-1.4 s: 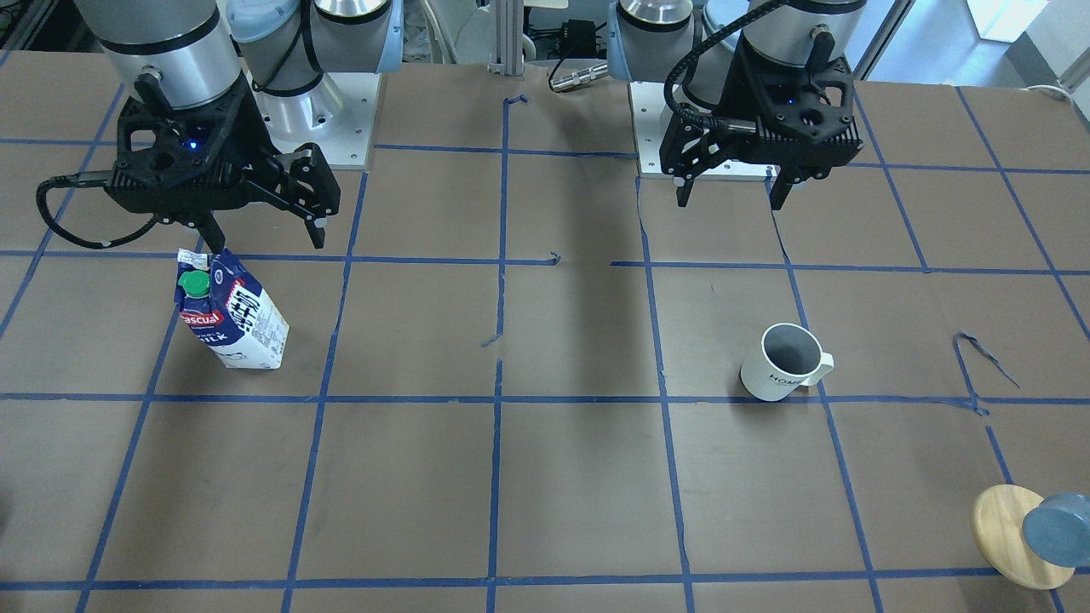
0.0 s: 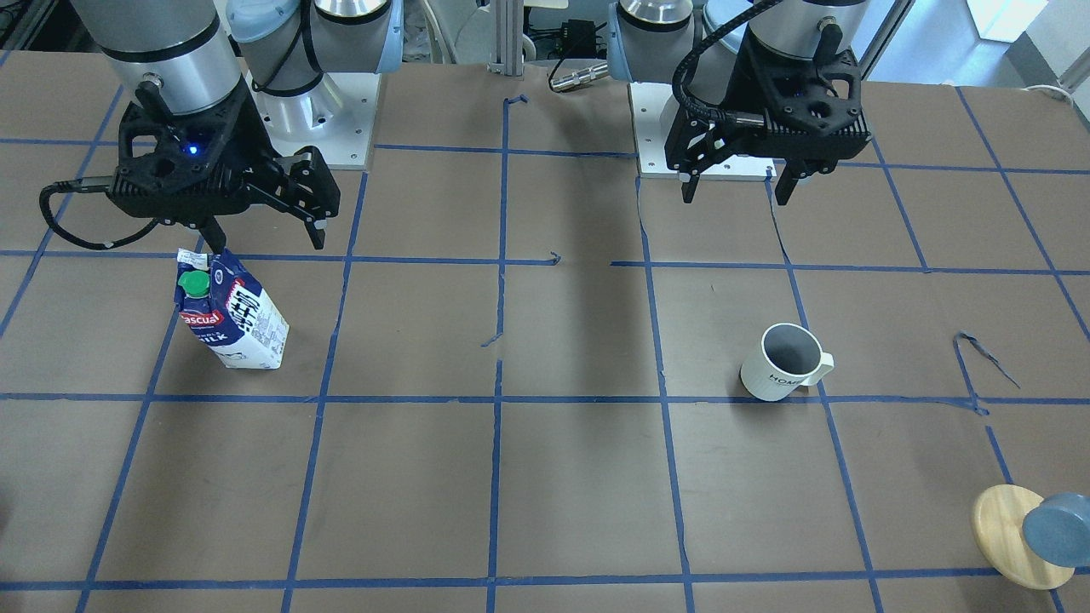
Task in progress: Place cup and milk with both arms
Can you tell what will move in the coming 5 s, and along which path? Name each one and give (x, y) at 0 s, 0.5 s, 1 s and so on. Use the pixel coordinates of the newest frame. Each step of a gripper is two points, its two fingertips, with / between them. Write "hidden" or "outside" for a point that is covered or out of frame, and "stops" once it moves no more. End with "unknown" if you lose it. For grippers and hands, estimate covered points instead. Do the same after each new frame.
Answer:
blue and white milk carton: (232, 312) (232, 312) (232, 312) (232, 312) (229, 312) (222, 315) (214, 318) (219, 326) (240, 339) (261, 352) (325, 389)
white mug: (783, 363) (783, 363) (783, 363) (783, 363) (768, 369) (715, 393) (662, 416) (609, 432) (554, 439) (500, 445) (492, 446)
robot's left gripper: (775, 200)/(690, 199) (796, 212)/(712, 214) (809, 291)/(733, 285) (811, 357)/(745, 349) (778, 352)/(744, 351) (766, 364)/(763, 364) (701, 399)/(698, 400) (549, 428)/(546, 429) (472, 444)/(468, 446) (525, 449)/(469, 470) (596, 383)/(518, 394)
robot's right gripper: (316, 243)/(226, 247) (310, 246)/(222, 248) (274, 255)/(188, 259) (228, 273)/(153, 279) (238, 271)/(168, 278) (230, 263)/(181, 268) (207, 266)/(182, 269) (196, 271)/(170, 274) (228, 288)/(203, 290) (255, 298)/(229, 300) (329, 337)/(302, 338)

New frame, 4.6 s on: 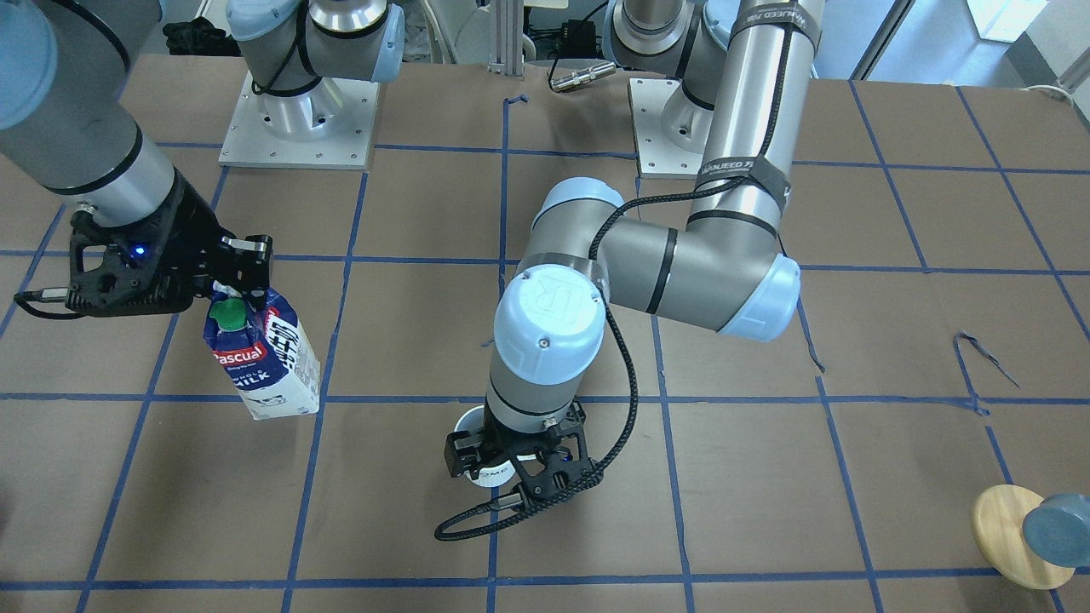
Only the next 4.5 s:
blue and white milk carton: (264, 354) (335, 395) (390, 423) (407, 421) (424, 419) stops
robot's left gripper: (537, 448)/(475, 470) (608, 364)/(528, 373) (680, 235)/(598, 229) (708, 237)/(626, 228) (754, 245)/(670, 238) stops
robot's right gripper: (261, 301)/(235, 303) (343, 343)/(317, 344) (395, 380)/(370, 379) (423, 383)/(399, 382) (429, 382)/(402, 381) (436, 387)/(398, 385) (431, 398)/(355, 395) (282, 312)/(186, 316) (272, 208)/(179, 215) (284, 201)/(188, 208)

